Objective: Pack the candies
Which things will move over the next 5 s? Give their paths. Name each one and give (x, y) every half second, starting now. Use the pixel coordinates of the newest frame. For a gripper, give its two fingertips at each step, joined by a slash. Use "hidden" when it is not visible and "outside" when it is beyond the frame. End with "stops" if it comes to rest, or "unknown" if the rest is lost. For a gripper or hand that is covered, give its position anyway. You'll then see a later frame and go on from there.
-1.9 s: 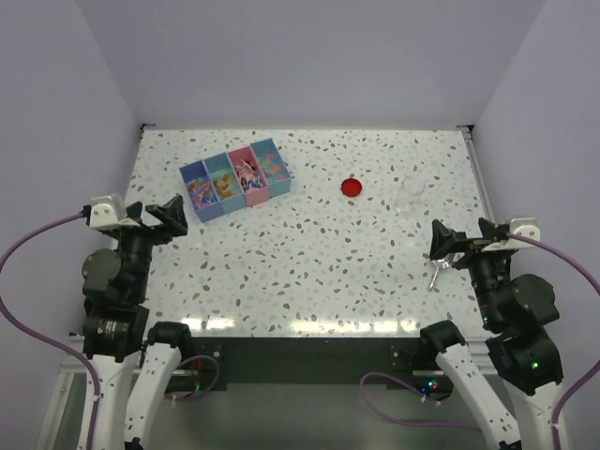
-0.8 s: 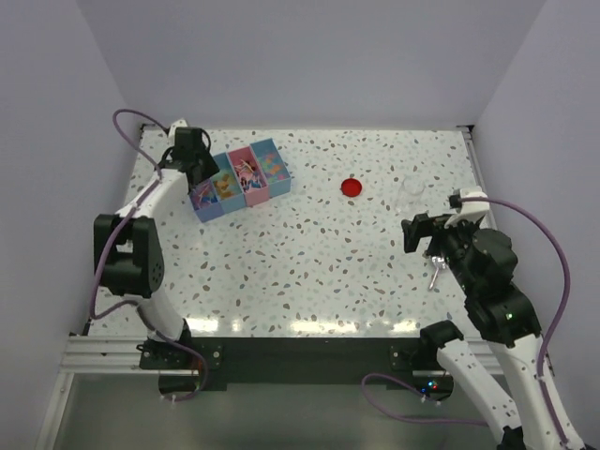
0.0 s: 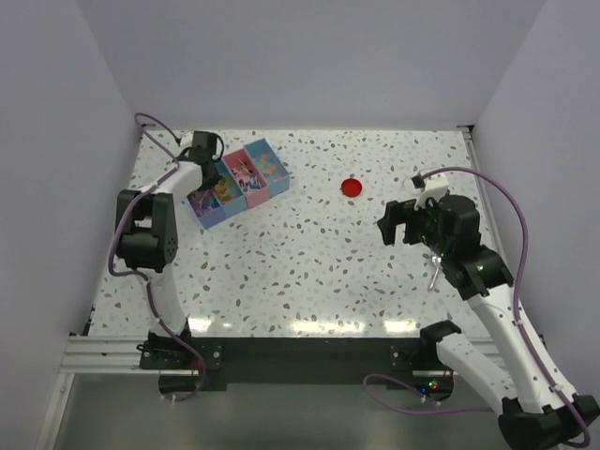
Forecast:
four-compartment candy tray: (237, 183) (253, 221) (265, 243) (271, 255) stops
clear jar: (410, 195) (410, 195) (410, 195) (410, 195) hidden hidden (409, 195) (405, 191) (374, 193) (352, 198) (352, 202)
robot's left gripper: (208, 184)/(208, 184) (224, 223)/(224, 223) (237, 250)/(237, 250) (246, 268)/(248, 266) (248, 258)/(261, 250) (215, 202)/(238, 200) (213, 214)/(236, 218) (214, 208)/(237, 212) (215, 212)/(238, 216) (216, 213)/(239, 217) (219, 215)/(243, 220)
robot's right gripper: (378, 221)/(412, 212) (380, 238)/(412, 226) (376, 248)/(407, 235) (372, 251)/(403, 238) (367, 234)/(399, 227) (398, 173)/(427, 178) (423, 186)/(435, 191) (421, 186)/(425, 187) (386, 185)/(387, 185) (365, 184)/(365, 184) (358, 190)/(368, 187)

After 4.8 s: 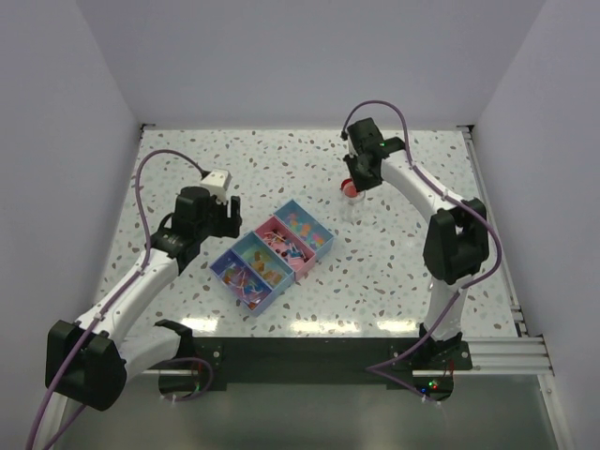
four-compartment candy tray: (272, 258) (272, 258) (276, 261) (284, 266) (290, 271) stops
metal scoop: (442, 256) (442, 256) (442, 256) (442, 256) (442, 256) (442, 256) (440, 254) (436, 247) (420, 237) (374, 224) (349, 229)
robot's left gripper: (218, 215)/(241, 219) (230, 218)/(252, 224) (259, 216)/(271, 220) (269, 229)/(272, 230) (279, 241)/(279, 242) (264, 225)/(284, 232) (244, 204)/(267, 208) (243, 204)/(266, 207) (251, 205)/(273, 209) (274, 192)/(293, 198) (286, 200)/(301, 205)
robot's right gripper: (360, 190)/(366, 188) (367, 174)/(388, 170) (395, 193)/(417, 193) (398, 202)/(420, 202) (400, 212)/(421, 213) (429, 231)/(448, 240) (447, 253)/(458, 266) (445, 248)/(448, 251) (434, 238)/(434, 238) (378, 219)/(379, 219) (327, 231)/(328, 230)

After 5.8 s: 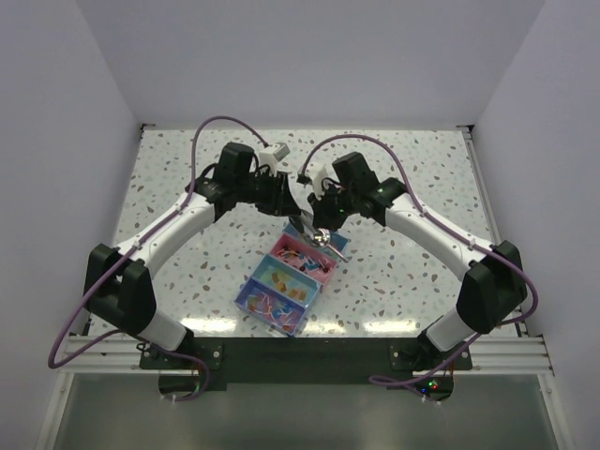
metal scoop: (318, 235) (312, 234) (297, 218) (295, 207) (294, 203) (293, 205) (296, 210) (319, 199) (344, 223) (339, 232) (342, 236)
robot's left gripper: (294, 209)/(300, 211) (295, 215)/(295, 215) (277, 208)/(277, 208) (272, 198)/(272, 198) (271, 196)/(271, 196) (271, 200)/(271, 199) (272, 209)/(273, 208) (255, 205)/(267, 198) (277, 219)/(289, 220) (274, 233)/(284, 235) (272, 240)/(280, 242)
robot's right gripper: (314, 225)/(315, 224) (312, 223)/(312, 223) (308, 229)/(319, 214) (311, 220)/(320, 208) (310, 216)/(312, 213) (311, 216)/(313, 213) (310, 213)/(312, 210) (326, 197)/(329, 194) (346, 220)/(347, 217) (342, 225)/(344, 222) (343, 230)/(345, 227)

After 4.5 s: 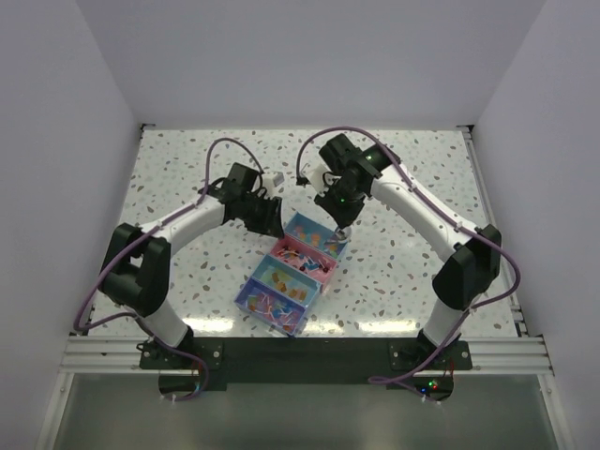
four-compartment candy tray: (292, 274) (292, 274) (292, 274) (292, 274) (292, 274) (293, 272) (291, 269) (287, 266) (284, 264) (281, 264) (279, 267)
metal scoop: (339, 233) (342, 236) (340, 237) (338, 239) (336, 240) (331, 237) (323, 233) (313, 230) (307, 228) stops
robot's left gripper: (274, 234)/(283, 236) (273, 241)/(279, 242) (275, 244)/(277, 245) (277, 245)/(277, 245) (277, 245)/(277, 245) (276, 245)/(277, 245) (275, 242)/(276, 242) (271, 239)/(272, 239) (268, 238)/(269, 238) (264, 237)/(265, 237) (262, 238)/(262, 239)
robot's right gripper: (342, 225)/(344, 222) (343, 230)/(345, 227) (341, 234)/(342, 231) (337, 235)/(338, 232) (337, 238)/(339, 235) (335, 240)/(337, 237) (319, 230)/(321, 228) (320, 242)/(322, 239) (315, 241)/(316, 238) stops

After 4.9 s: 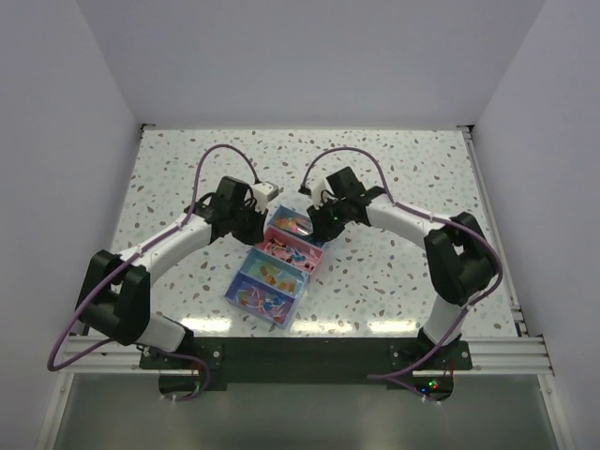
metal scoop: (305, 227) (308, 228) (310, 228) (309, 225) (311, 222) (314, 216) (335, 202) (359, 195) (365, 197) stops
robot's left gripper: (262, 238)/(262, 239) (262, 238)/(263, 239) (261, 238)/(263, 239) (248, 214)/(260, 218) (235, 203)/(249, 206) (235, 195)/(249, 196) (209, 192)/(233, 193) (193, 199)/(226, 201) (194, 196)/(229, 199) (199, 197)/(234, 202) (200, 196)/(234, 202)
robot's right gripper: (315, 239)/(316, 237) (318, 241)/(320, 239) (320, 240)/(322, 238) (321, 238)/(323, 236) (321, 238)/(323, 235) (322, 236)/(323, 233) (349, 214)/(352, 212) (377, 212)/(379, 210) (383, 213)/(385, 211) stops

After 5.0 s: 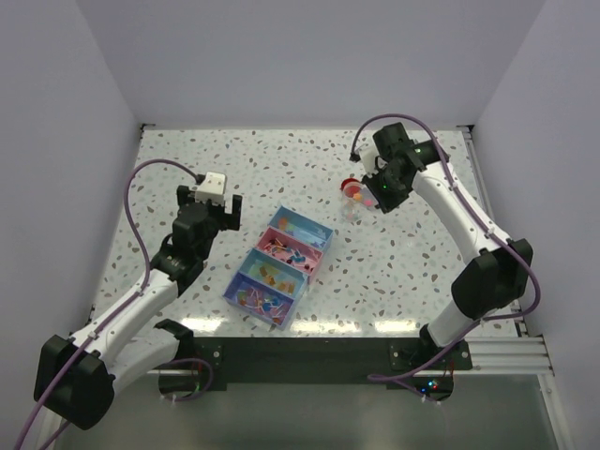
metal scoop: (366, 195) (367, 193) (363, 195) hidden hidden hidden hidden hidden (319, 202) stops
robot's left gripper: (200, 196)/(234, 202) (203, 196)/(237, 203) (205, 197)/(239, 205) (205, 197)/(239, 205) (205, 196)/(239, 204) (204, 196)/(239, 203) (204, 196)/(239, 204) (223, 188)/(256, 198) (260, 179)/(287, 192) (275, 186)/(297, 194) (284, 192)/(294, 194)
robot's right gripper: (384, 211)/(387, 209) (385, 207)/(388, 205) (384, 206)/(386, 204) (385, 205)/(387, 203) (386, 206)/(387, 203) (382, 200)/(383, 197) (388, 198)/(390, 195) (368, 213)/(370, 211) (337, 217)/(339, 215) (331, 218)/(333, 215) (332, 219)/(333, 217)

